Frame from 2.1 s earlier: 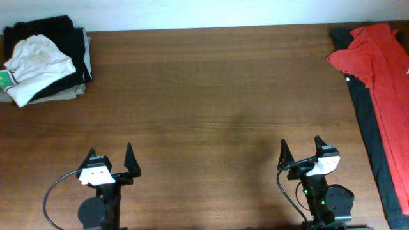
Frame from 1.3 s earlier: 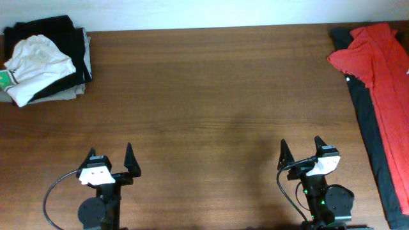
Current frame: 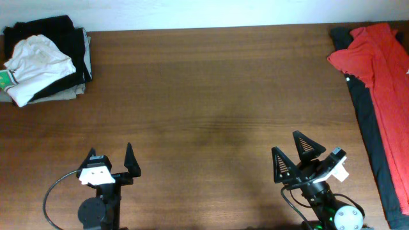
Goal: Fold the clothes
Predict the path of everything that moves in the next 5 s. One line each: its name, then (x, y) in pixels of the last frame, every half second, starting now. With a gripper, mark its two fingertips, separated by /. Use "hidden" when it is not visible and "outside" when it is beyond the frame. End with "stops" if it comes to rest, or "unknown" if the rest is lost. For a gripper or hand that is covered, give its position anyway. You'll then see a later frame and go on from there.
red t-shirt: (387, 102) (387, 102) (387, 102) (387, 102) (387, 102) (323, 97) (243, 91) (226, 91) (210, 92) (203, 92) (203, 92)
robot's left gripper: (95, 149)/(129, 144) (94, 149)/(128, 144) (94, 149)/(128, 144) (94, 149)/(128, 144) (94, 149)/(128, 144) (94, 149)/(128, 144) (94, 149)/(128, 144) (94, 149)/(128, 144) (96, 147)/(130, 143) (122, 96)/(150, 104) (136, 116)/(164, 115)
robot's right gripper: (275, 147)/(295, 132) (310, 40)/(348, 43) (322, 54)/(351, 55) (320, 57)/(345, 60) (327, 58)/(334, 59) (348, 29)/(348, 29) outside (190, 41)/(224, 28) (254, 62)/(286, 67) (264, 62)/(295, 68) (264, 61)/(295, 68)

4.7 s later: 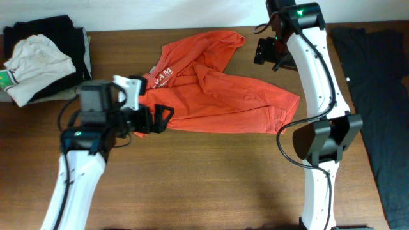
red t-shirt: (203, 92) (203, 92) (203, 92) (203, 92) (201, 93) (200, 94) (200, 94) (200, 94) (200, 94) (191, 97) (176, 111)
robot's left gripper: (145, 106)/(171, 110) (128, 120)/(156, 120) (134, 120)/(158, 123) (140, 113)/(144, 113) (96, 133)/(96, 133) (101, 132)/(102, 132) (101, 132)/(102, 131) (101, 131)/(102, 131) (101, 131)/(102, 131) (101, 131)/(101, 131) (65, 105)/(65, 105)
robot's right gripper: (264, 62)/(295, 68) (264, 61)/(295, 68) (264, 61)/(295, 67) (264, 61)/(295, 67) (256, 82)/(287, 85) (266, 119)/(298, 123) (259, 124)/(279, 130) (260, 127)/(278, 131) (264, 131)/(278, 133) (271, 132)/(272, 132) (305, 89)/(305, 89)

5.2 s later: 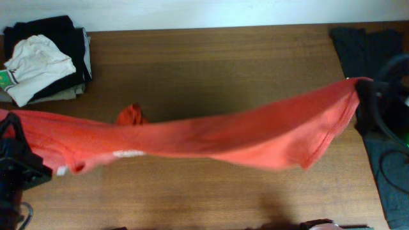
red t-shirt: (192, 133) (189, 75) (211, 71) (203, 105) (205, 110) stops
robot's left gripper: (19, 111)/(19, 111) (56, 2)/(56, 2) (106, 63)/(106, 63) (99, 124)/(99, 124) (115, 134)/(115, 134) (119, 115)/(119, 115) (113, 119)/(131, 109) (137, 37)/(163, 32) (147, 47)/(169, 48) (158, 50)/(159, 51) (160, 53)/(160, 53)
robot's right gripper: (355, 81)/(355, 81) (327, 0)/(328, 0) (333, 64)/(333, 64) (332, 134)/(333, 134) (319, 152)/(319, 152) (311, 139)/(312, 139) (300, 122)/(324, 140) (291, 72)/(311, 88) (270, 77)/(292, 90) (283, 55)/(306, 67) (300, 66)/(324, 76)

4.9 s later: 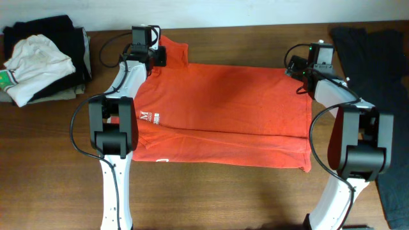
red t-shirt: (206, 112) (206, 112) (206, 112) (207, 118) (205, 127) (200, 136) (199, 139) (201, 139) (204, 137) (207, 136) (201, 135)
robot's left gripper: (160, 53)/(160, 53) (160, 53)/(160, 53) (160, 53)/(160, 53) (156, 63)/(157, 63) (126, 103)/(126, 103) (101, 136)/(130, 130) (146, 136)/(146, 136) (103, 140)/(103, 140) (73, 121)/(101, 106) (81, 117)/(108, 104) (86, 125)/(113, 111)
robot's right gripper: (294, 64)/(320, 73) (293, 66)/(317, 74) (297, 70)/(309, 74) (307, 78)/(308, 78) (325, 109)/(325, 110) (310, 120)/(342, 129) (273, 143)/(273, 143) (297, 129)/(297, 129) (284, 119)/(306, 128) (279, 142)/(279, 142) (249, 114)/(250, 114)

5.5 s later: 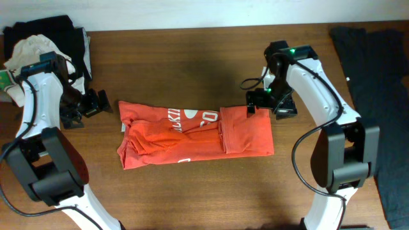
red t-shirt: (193, 134) (193, 134) (193, 134) (188, 134) (187, 134) (187, 134) (186, 135) (192, 134) (199, 133) (204, 133) (181, 131)
robot's left gripper: (86, 125)/(113, 111) (86, 124)/(113, 110) (86, 124)/(113, 110) (86, 124)/(113, 110) (87, 126)/(114, 112) (87, 125)/(114, 112) (87, 125)/(114, 112) (87, 125)/(113, 111) (91, 123)/(117, 110) (144, 135)/(162, 126) (105, 113)/(106, 113)
robot's right gripper: (248, 116)/(276, 118) (230, 121)/(250, 120) (231, 130)/(231, 130) (207, 126)/(207, 126) (204, 107)/(224, 105) (191, 120)/(196, 120) (233, 121)/(237, 122) (252, 99)/(262, 102) (249, 97)/(265, 102) (288, 64)/(311, 72) (288, 64)/(311, 72)

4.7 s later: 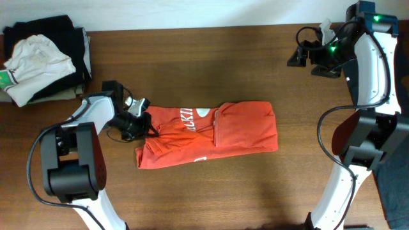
red t-shirt: (206, 134) (165, 129) (179, 130) (179, 129) (180, 128) (184, 132) stops
robot's left gripper: (158, 134)/(158, 134) (140, 105)/(141, 105) (197, 118)/(210, 120) (153, 104)/(182, 104) (187, 123)/(187, 123) (200, 118)/(219, 122) (206, 112)/(210, 113) (231, 119)/(239, 121) (196, 135)/(220, 144) (231, 157)/(231, 157) (166, 100)/(191, 103)

